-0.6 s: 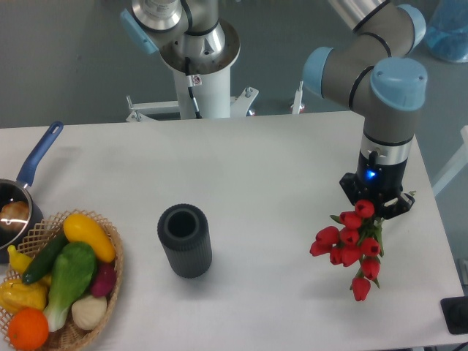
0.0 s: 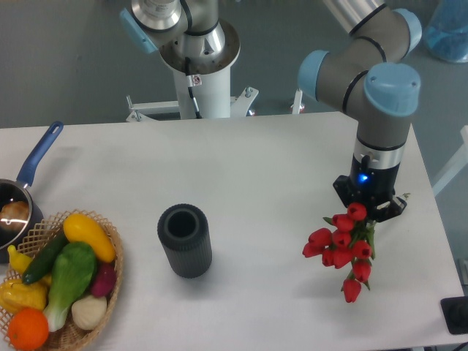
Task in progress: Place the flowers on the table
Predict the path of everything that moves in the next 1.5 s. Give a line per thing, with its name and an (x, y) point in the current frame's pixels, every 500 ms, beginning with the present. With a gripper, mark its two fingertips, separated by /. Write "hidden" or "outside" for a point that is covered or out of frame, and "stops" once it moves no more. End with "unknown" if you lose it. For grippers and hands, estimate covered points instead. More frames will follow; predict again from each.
red tulip bouquet: (347, 247) (323, 253) (308, 259) (306, 258)
black robot gripper: (359, 219)/(369, 224) (335, 221)/(352, 230) (323, 222)/(357, 240) (323, 221)/(366, 243)

